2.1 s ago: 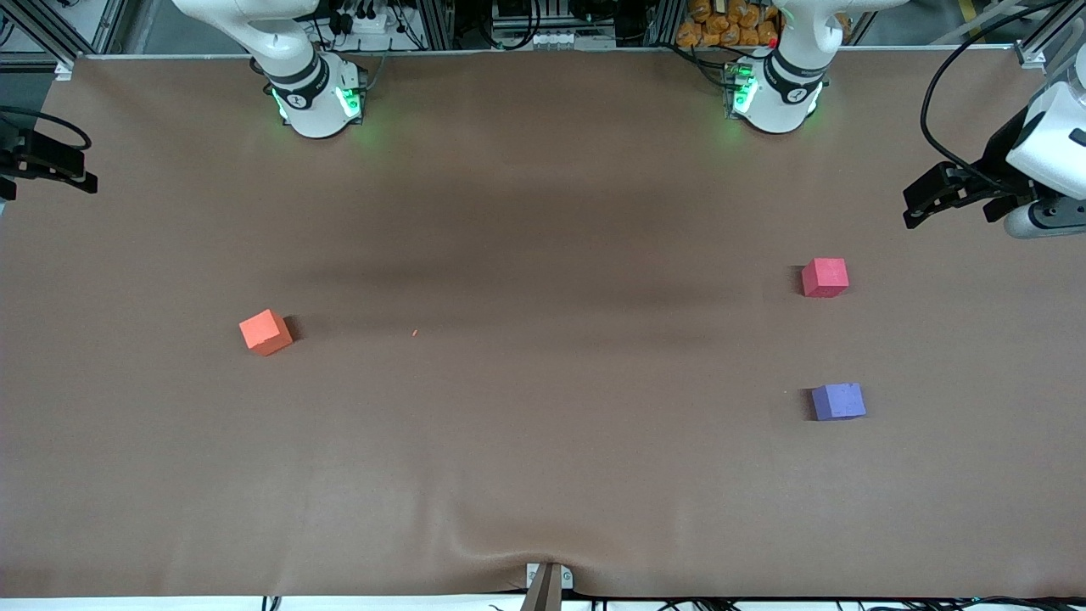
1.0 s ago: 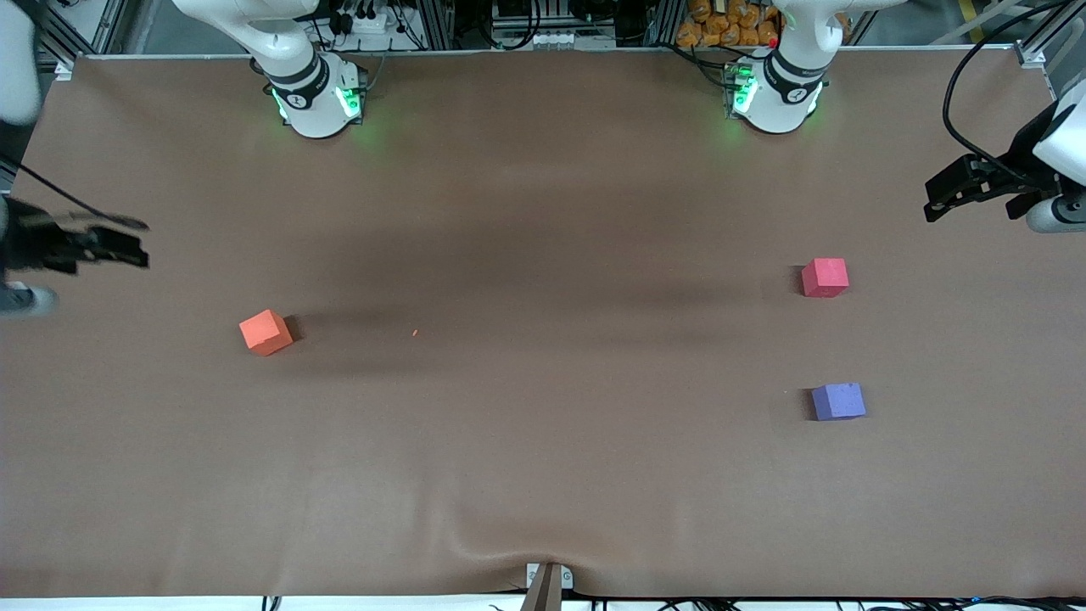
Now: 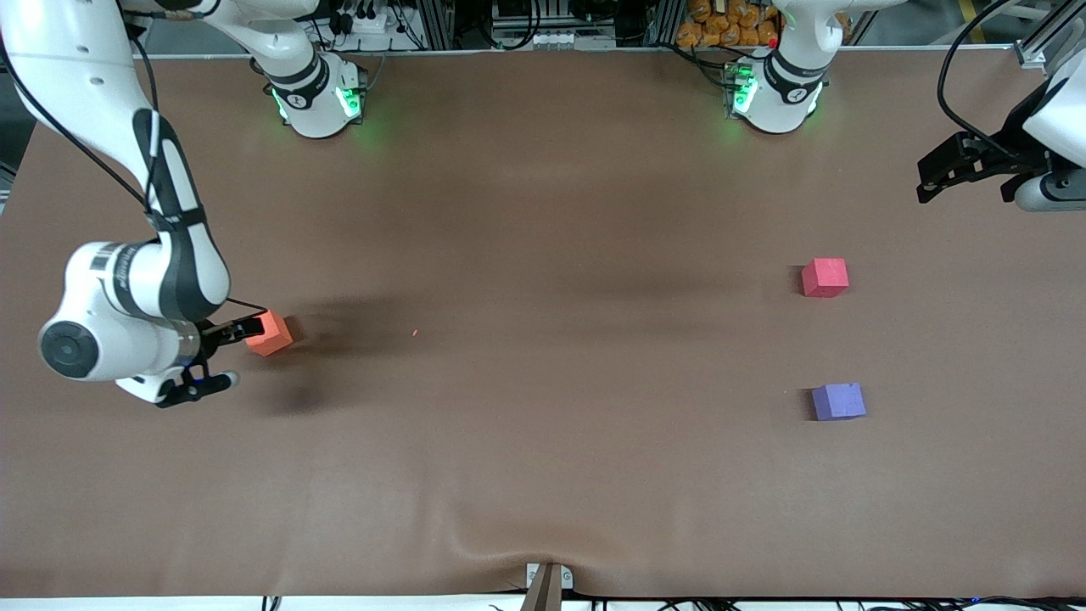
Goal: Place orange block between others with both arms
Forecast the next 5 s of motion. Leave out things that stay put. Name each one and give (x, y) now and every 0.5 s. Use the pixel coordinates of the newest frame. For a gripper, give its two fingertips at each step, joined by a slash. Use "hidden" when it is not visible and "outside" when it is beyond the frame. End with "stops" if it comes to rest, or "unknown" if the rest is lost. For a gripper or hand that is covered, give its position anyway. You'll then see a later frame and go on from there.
orange block: (265, 333) (265, 333) (266, 333) (268, 332) (269, 335) (301, 336) (400, 318) (500, 300) (569, 280) (593, 279) (602, 278)
robot's left gripper: (923, 197)/(1000, 195) (914, 195)/(990, 195) (913, 195)/(989, 195) (912, 194)/(988, 193) (911, 190)/(986, 190) (909, 189)/(984, 189) (903, 187)/(977, 189) stops
robot's right gripper: (213, 343)/(257, 329) (235, 347)/(276, 330) (249, 346)/(288, 327) (252, 341)/(289, 321) (257, 342)/(280, 326) (262, 363)/(286, 349) (385, 346)/(412, 339) (495, 305)/(522, 302) (560, 277)/(586, 275) (583, 278)/(608, 278) (590, 276)/(617, 277)

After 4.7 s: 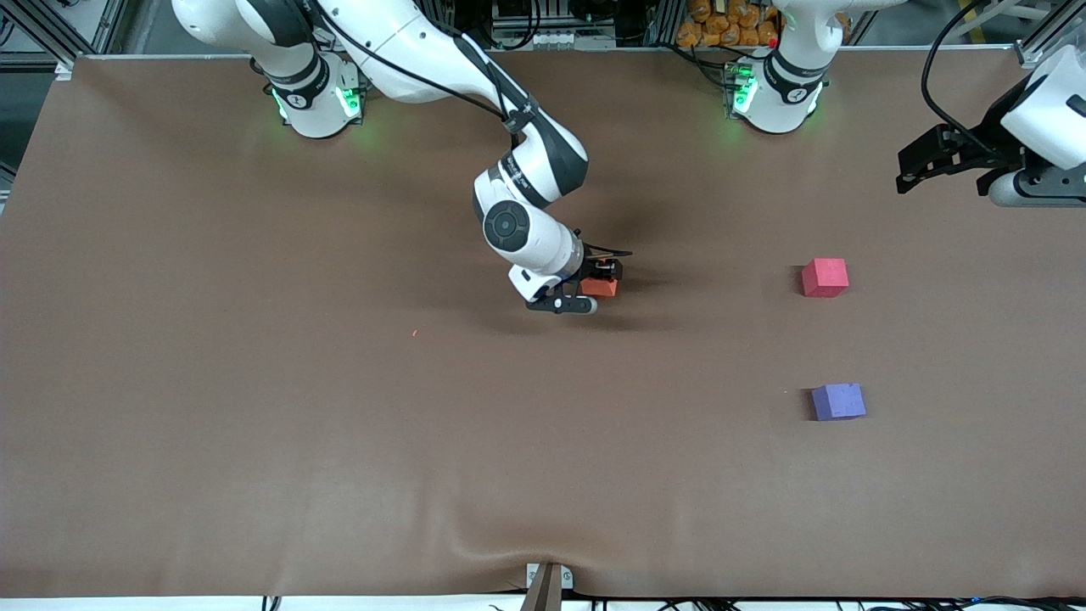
orange block: (599, 278) (604, 278) (604, 278) (604, 278) (604, 278) (604, 278) (604, 278) (604, 278) (611, 283) (684, 323) (774, 332)
robot's left gripper: (902, 187)/(975, 189) (897, 188)/(970, 190) (847, 206)/(916, 212) (720, 238)/(780, 252) (634, 247)/(686, 260) (595, 256)/(641, 266) (582, 268)/(626, 276) (581, 268)/(623, 275) (595, 278)/(620, 283) (672, 315)/(700, 314) (772, 331)/(800, 327)
robot's right gripper: (587, 277)/(612, 278) (589, 276)/(622, 276) (585, 286)/(626, 285) (488, 280)/(540, 277) (285, 234)/(346, 238) (114, 210)/(185, 207) (39, 197)/(113, 190) (26, 197)/(98, 191) (38, 203)/(110, 196) (40, 213)/(111, 206) (40, 213)/(111, 206)

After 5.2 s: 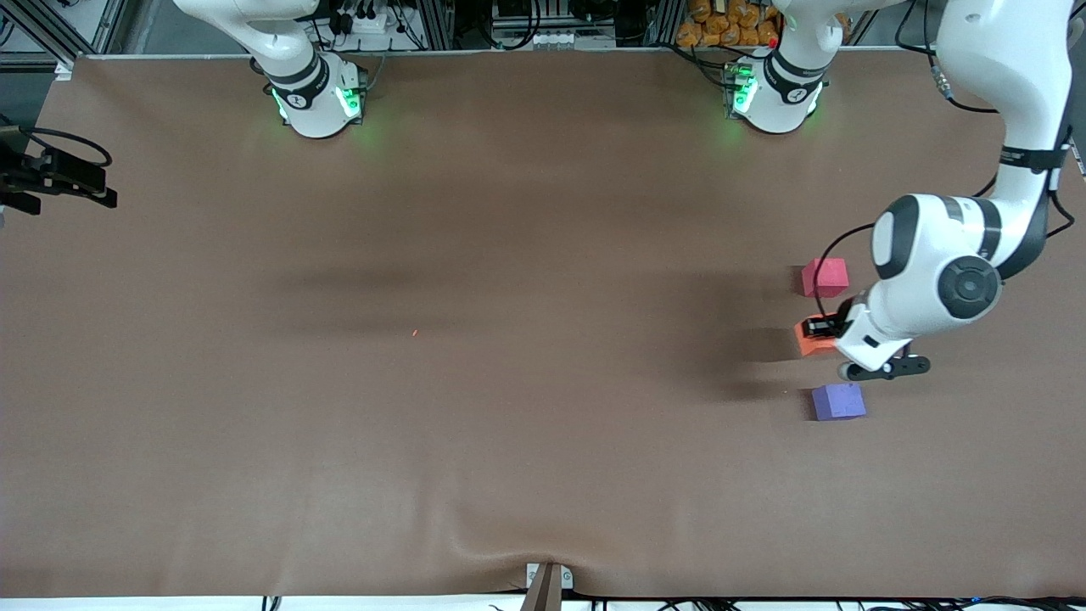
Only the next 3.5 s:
robot's left gripper: (808, 332)/(835, 329) (823, 337)/(849, 335) (824, 337)/(850, 337) (825, 336)/(851, 337) (817, 337)/(850, 338) (835, 345)/(883, 347) (925, 308)/(989, 307) (946, 247)/(1017, 240)

